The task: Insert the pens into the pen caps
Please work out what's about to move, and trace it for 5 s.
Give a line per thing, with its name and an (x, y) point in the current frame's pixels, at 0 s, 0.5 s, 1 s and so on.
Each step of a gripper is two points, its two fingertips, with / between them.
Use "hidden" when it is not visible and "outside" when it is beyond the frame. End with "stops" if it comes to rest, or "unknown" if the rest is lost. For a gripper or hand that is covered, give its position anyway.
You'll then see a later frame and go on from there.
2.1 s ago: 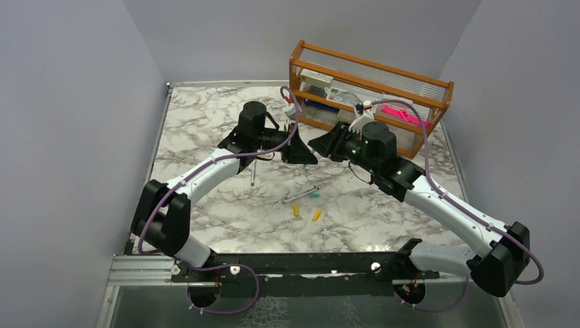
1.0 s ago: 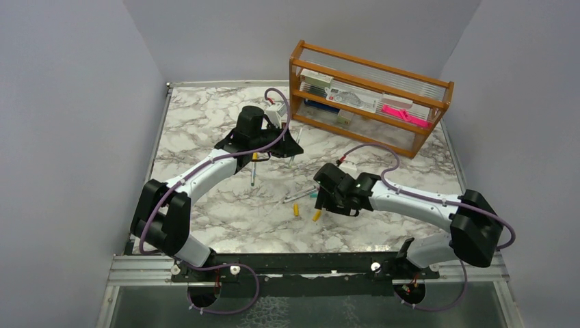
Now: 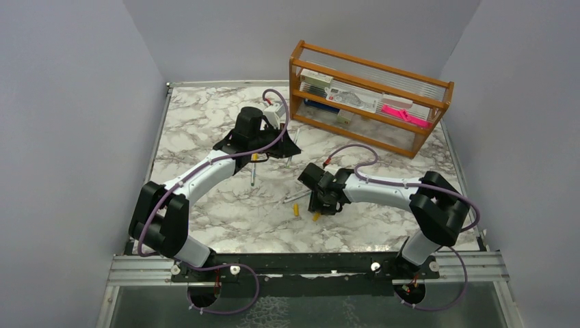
yellow pen cap: (316, 215) (314, 217) (307, 165) (314, 112) (311, 115) (312, 120) (312, 119) (311, 118) (311, 119) stops
robot's right gripper: (313, 210)/(322, 212) (314, 213)/(316, 213) (310, 157)/(311, 158) (318, 105)/(319, 106) (313, 107)/(315, 107) (315, 113)/(317, 114) (315, 111)/(317, 112) (313, 112)/(315, 113) (313, 113)/(314, 113) (314, 115)/(316, 115) (311, 122)/(312, 122)

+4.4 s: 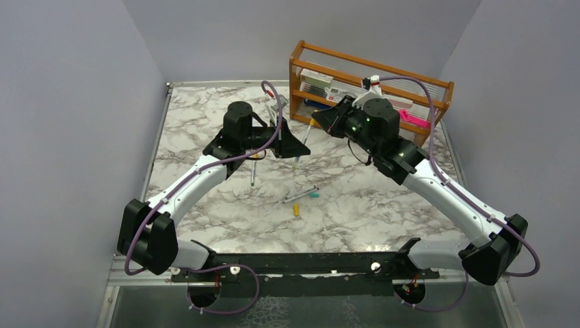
white pen: (303, 145) (303, 145) (304, 144) (309, 137) (312, 134) (298, 135) (282, 145) (270, 166) (266, 175) stops
yellow pen cap: (313, 121) (312, 123) (311, 124) (316, 114) (318, 110) (302, 114) (284, 125) (272, 149) (269, 159) stops
robot's left gripper: (310, 149)/(310, 149) (311, 148)/(311, 149) (313, 143)/(313, 143) (318, 136)/(318, 136) (320, 133)/(320, 133) (309, 138)/(310, 139) (284, 145)/(285, 145) (266, 167)/(268, 166) (261, 173)/(267, 172) (261, 149)/(267, 148) (262, 150)/(265, 149)
robot's right gripper: (314, 115)/(316, 115) (311, 122)/(313, 122) (311, 120)/(312, 120) (314, 115)/(315, 115) (316, 112)/(317, 113) (313, 120)/(318, 122) (317, 140)/(323, 143) (317, 143)/(323, 146) (311, 157)/(323, 158) (307, 193)/(320, 188) (302, 198)/(321, 187)

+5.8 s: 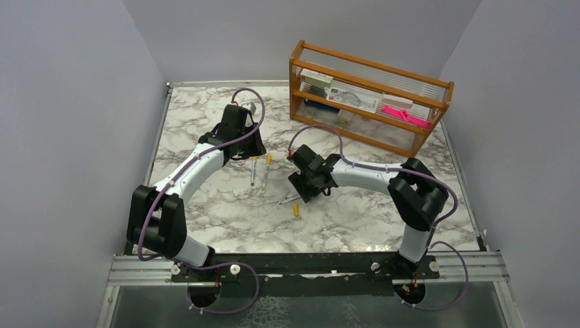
white pen with dark end: (297, 198) (295, 198) (289, 201) (289, 206) (288, 206) (288, 206) (288, 206) hidden hidden hidden (287, 198)
robot's right gripper: (304, 198)/(316, 189) (302, 203)/(312, 195) (297, 204)/(309, 193) (295, 202)/(306, 192) (292, 205)/(303, 193) (289, 207)/(299, 191) (287, 208)/(296, 191) (285, 207)/(294, 193) (283, 206)/(291, 194) (286, 202)/(287, 200) (290, 199)/(291, 198)

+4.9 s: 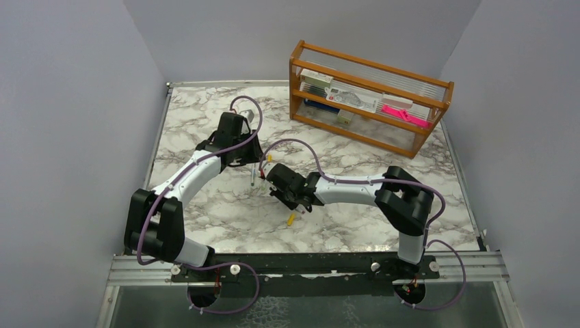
white pen with dark end: (287, 201) (287, 183) (293, 153) (293, 145) (291, 145) (292, 143) (293, 140) (293, 136) (291, 133) stops
robot's left gripper: (261, 158)/(265, 157) (267, 132)/(282, 130) (277, 129)/(287, 124) (285, 127)/(292, 124) (292, 127)/(292, 127) (294, 125)/(294, 125) (295, 122)/(297, 121) (295, 122)/(298, 120) (297, 121)/(298, 121) stops
robot's right gripper: (288, 199)/(289, 198) (282, 183)/(283, 182) (296, 147)/(297, 147) (293, 140)/(294, 140) (288, 141)/(290, 141) (284, 147)/(291, 145) (291, 151)/(293, 151) (288, 143)/(290, 143) (286, 142)/(288, 142) (286, 139)/(288, 139) (286, 137)/(288, 137)

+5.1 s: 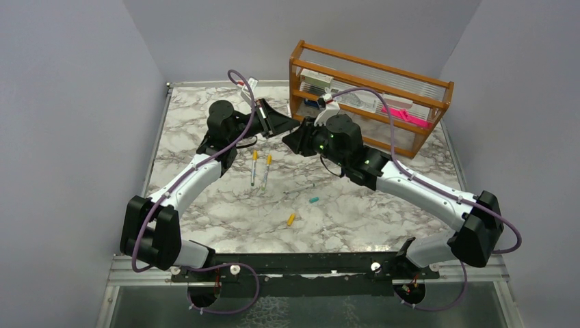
white pen with dark end: (291, 129) (287, 129) (280, 133) (279, 135) (277, 136) (276, 133) (277, 130) (293, 134) (310, 141) stops
yellow pen cap: (291, 220) (291, 220) (291, 220) (291, 220) (291, 220) (294, 218) (305, 198) (323, 130) (322, 105) (320, 105) (317, 107)
robot's left gripper: (299, 123)/(300, 122) (291, 123)/(292, 123) (287, 129)/(288, 129) (286, 132)/(286, 132) (284, 132)/(285, 132) (284, 132)/(284, 132) (282, 125)/(282, 125) (303, 132)/(303, 132) (320, 139)/(320, 139) stops
robot's right gripper: (284, 137)/(290, 137) (294, 179)/(303, 177) (295, 212)/(308, 210) (288, 216)/(302, 213) (287, 220)/(298, 217) (292, 220)/(294, 219) (303, 203)/(305, 203) (321, 127)/(322, 128) (319, 109)/(320, 109) stops

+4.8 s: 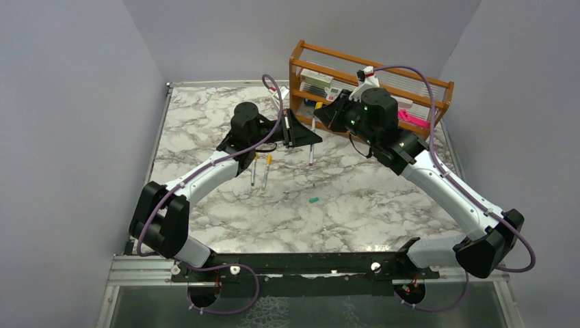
yellow pen cap: (318, 107) (316, 108) (314, 111) (315, 112) (316, 108) (317, 106) (316, 108) (316, 108) (316, 109) (316, 110) (318, 120)
robot's right gripper: (317, 111)/(318, 111) (315, 112)/(316, 112) (313, 115)/(314, 115) (314, 116)/(315, 116) (315, 111)/(317, 111) (316, 109)/(317, 109) (316, 112)/(317, 112) (316, 111)/(318, 112) (316, 112)/(318, 112) (315, 114)/(316, 114) (317, 126)/(318, 126)

